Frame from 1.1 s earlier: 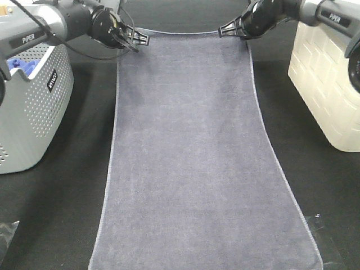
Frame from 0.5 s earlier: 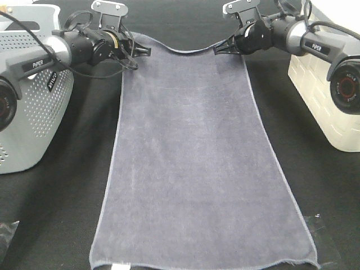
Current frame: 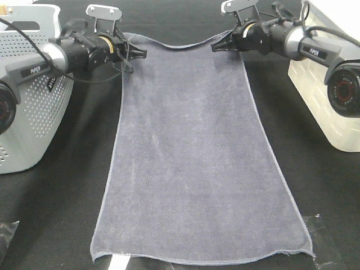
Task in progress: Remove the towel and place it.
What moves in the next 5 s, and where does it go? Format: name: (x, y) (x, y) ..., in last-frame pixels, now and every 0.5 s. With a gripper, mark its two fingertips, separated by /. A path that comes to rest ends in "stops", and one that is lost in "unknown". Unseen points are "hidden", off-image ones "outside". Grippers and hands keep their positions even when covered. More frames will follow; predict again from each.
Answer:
left gripper: (127, 44)/(129, 44) (130, 57)/(133, 58) (123, 58)/(138, 58) (128, 25)/(147, 26) outside outside outside outside outside outside outside
right gripper: (230, 36)/(232, 36) (229, 54)/(231, 54) (225, 55)/(239, 54) (226, 30)/(243, 29) outside outside outside outside outside outside outside

